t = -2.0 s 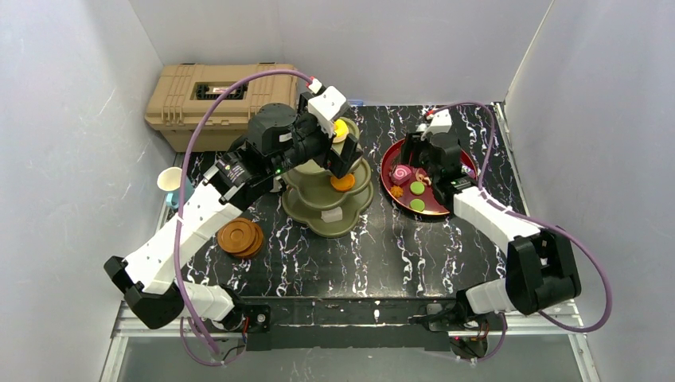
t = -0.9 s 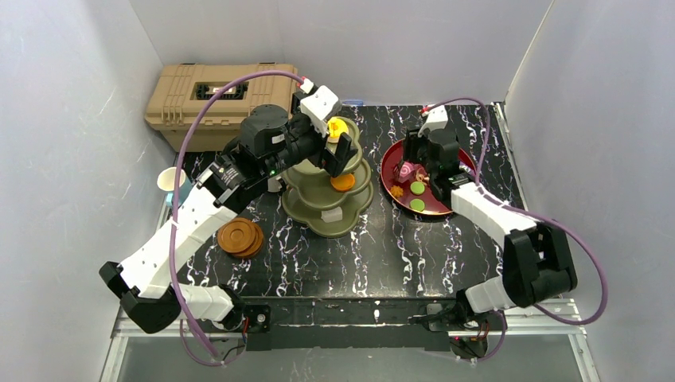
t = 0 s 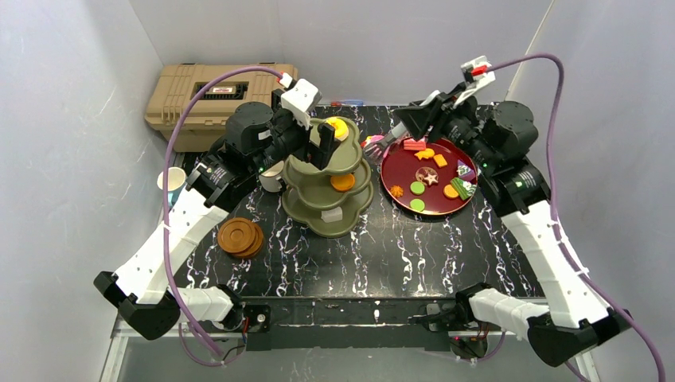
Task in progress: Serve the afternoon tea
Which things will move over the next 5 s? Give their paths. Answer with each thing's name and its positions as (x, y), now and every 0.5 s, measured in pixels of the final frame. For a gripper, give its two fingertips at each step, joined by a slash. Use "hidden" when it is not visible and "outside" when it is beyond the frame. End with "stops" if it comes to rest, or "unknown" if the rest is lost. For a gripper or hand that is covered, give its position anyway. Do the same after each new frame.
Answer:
pink swirl roll cake: (372, 144) (346, 147) (346, 148) (348, 150) (351, 151) (355, 151) (357, 153) (352, 154) (346, 152) stops
metal serving tongs: (399, 131) (355, 128) (350, 132) (349, 136) (351, 136) (355, 134) (357, 135) (354, 132) (351, 129) stops
robot's left gripper: (308, 118)/(340, 140) (308, 118)/(340, 140) (303, 116)/(336, 138) (305, 121)/(337, 143) (306, 122)/(337, 145) (306, 122)/(337, 145) (314, 128)/(343, 152) (336, 122)/(362, 143) (342, 117)/(354, 128) (344, 121)/(351, 128) (353, 122)/(357, 129)
robot's right gripper: (396, 109)/(408, 103) (340, 110)/(352, 101) (337, 111)/(349, 102) (336, 111)/(350, 101) (339, 104)/(349, 97) (339, 95)/(349, 88) (339, 92)/(350, 85) (331, 88)/(342, 81) (331, 93)/(342, 87) (334, 92)/(358, 78) (351, 101)/(377, 84)

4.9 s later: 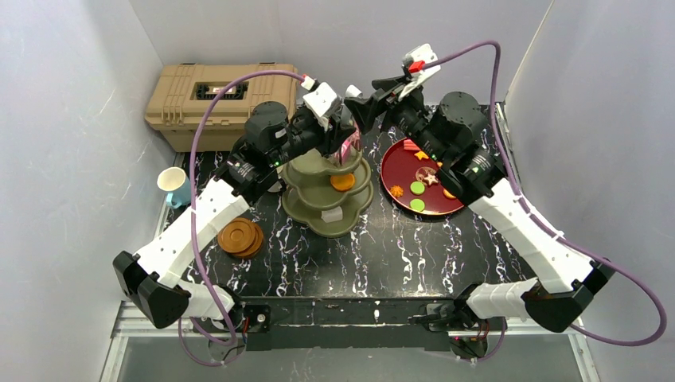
metal serving tongs: (349, 123) (353, 129) (363, 133) (383, 139) (397, 147) (402, 159) (393, 174) (377, 187) (367, 197) (363, 207) (366, 206)
robot's left gripper: (350, 121)/(356, 127) (359, 128)/(363, 135) (370, 130)/(374, 138) (386, 136)/(392, 148) (386, 154)/(397, 181) (390, 172)/(393, 182) (387, 195)/(388, 197) (379, 207)/(379, 208) (367, 221)/(367, 222) (363, 231)/(362, 232) (365, 229)/(364, 231)
robot's right gripper: (346, 97)/(372, 81) (367, 117)/(390, 100) (370, 131)/(386, 119) (383, 133)/(384, 132) (415, 135)/(415, 135) (403, 148)/(403, 148) (390, 164)/(392, 161) (384, 197)/(399, 166) (376, 211)/(385, 180) (357, 212)/(360, 180) (355, 206)/(355, 196)

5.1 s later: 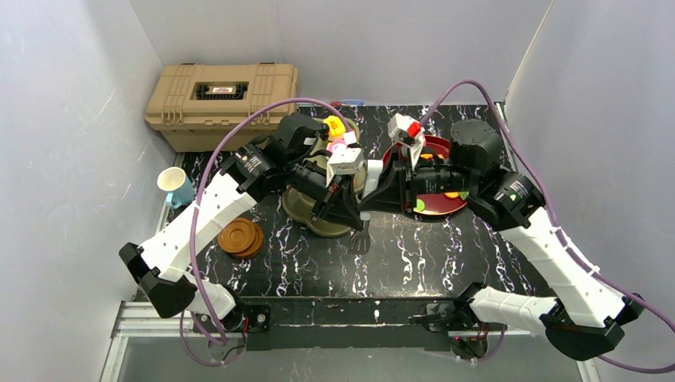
metal serving tongs: (366, 206) (384, 184) (393, 155) (404, 151) (407, 152) hidden hidden (419, 171) hidden (462, 160) (462, 162)
robot's left gripper: (365, 228)/(364, 229) (353, 184)/(358, 222) (383, 159)/(396, 191) (396, 166)/(399, 173) (393, 165)/(398, 179) (393, 163)/(398, 177) (396, 159)/(404, 180) (376, 155)/(393, 193) (334, 137)/(359, 167) (322, 137)/(348, 163) (322, 137)/(348, 163)
robot's right gripper: (357, 202)/(357, 198) (374, 179)/(378, 173) (379, 153)/(385, 149) (385, 149)/(398, 142) (385, 149)/(390, 147) (387, 147)/(394, 146) (391, 147)/(398, 146) (412, 144)/(420, 144) (455, 142)/(462, 144) (465, 134)/(479, 138) (469, 139)/(484, 143)

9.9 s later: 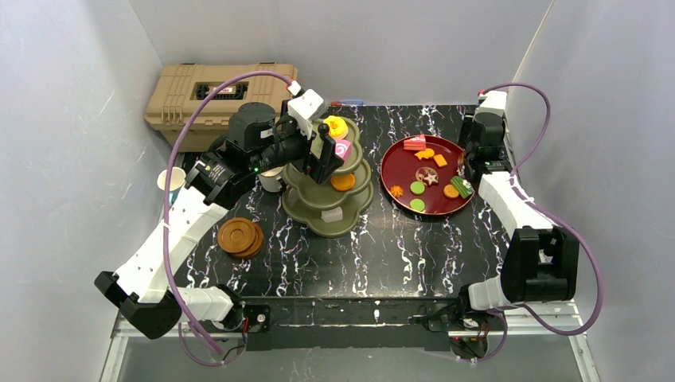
purple cake slice: (464, 170) (463, 169) (462, 169) (461, 168) (445, 156) (409, 168) (376, 181) (348, 193) (330, 199) (327, 196) (328, 193)
metal serving tongs: (464, 156) (462, 156) (461, 156) (460, 156) (448, 147) (419, 163) (394, 172) (364, 183) (343, 195) (337, 196) (335, 195)
robot's left gripper: (317, 135)/(344, 160) (316, 134)/(343, 159) (316, 134)/(343, 159) (316, 134)/(343, 159) (313, 133)/(341, 157) (299, 128)/(329, 147) stops
robot's right gripper: (471, 129)/(485, 132) (466, 131)/(483, 133) (469, 131)/(479, 133) (468, 132)/(479, 133) (451, 117)/(463, 118) (420, 134)/(432, 133) (406, 139)/(417, 138) (360, 155)/(370, 151) (336, 168)/(347, 162) stops

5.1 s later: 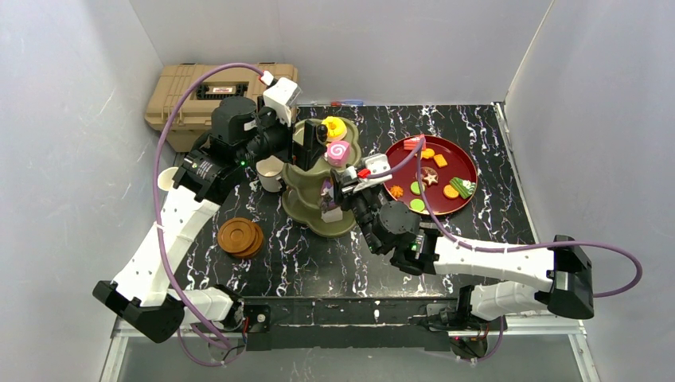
pink swirl roll cake: (337, 152) (339, 151) (339, 151) (338, 152) (338, 152) (338, 151) (340, 150) (344, 149) (347, 144) (345, 136) (341, 137)
purple cake slice: (328, 193) (329, 191) (328, 194) (328, 195) (328, 195) (328, 195) (331, 195) (339, 193) (349, 190) (350, 181) (349, 181)
metal serving tongs: (335, 195) (335, 194) (329, 203) (309, 229) (291, 249) stops
yellow pastry: (336, 128) (336, 128) (336, 128) (336, 128) (336, 128) (336, 128) (338, 127) (338, 126) (333, 124) (328, 119) (325, 120)
round orange cookie: hidden hidden hidden (343, 181) (343, 181) (343, 181) (345, 181) (349, 179) (354, 173) (353, 165) (351, 165)
small white cake block: (331, 214) (331, 214) (331, 214) (331, 214) (331, 214) (331, 214) (333, 214) (338, 213) (346, 210) (347, 203) (347, 203)
robot's left gripper: (296, 129)/(327, 147) (300, 133)/(329, 149) (301, 131)/(330, 148) (301, 131)/(330, 148) (300, 135)/(329, 153) (314, 127)/(332, 141) (329, 130)/(333, 135) (331, 130)/(337, 135) (327, 125)/(335, 128) (322, 117)/(351, 130) (321, 107)/(333, 129)
robot's right gripper: (333, 168)/(346, 164) (334, 166)/(346, 162) (332, 166)/(348, 161) (346, 162)/(346, 162) (348, 207)/(357, 202) (372, 198)/(387, 194) (383, 198)/(397, 195) stops

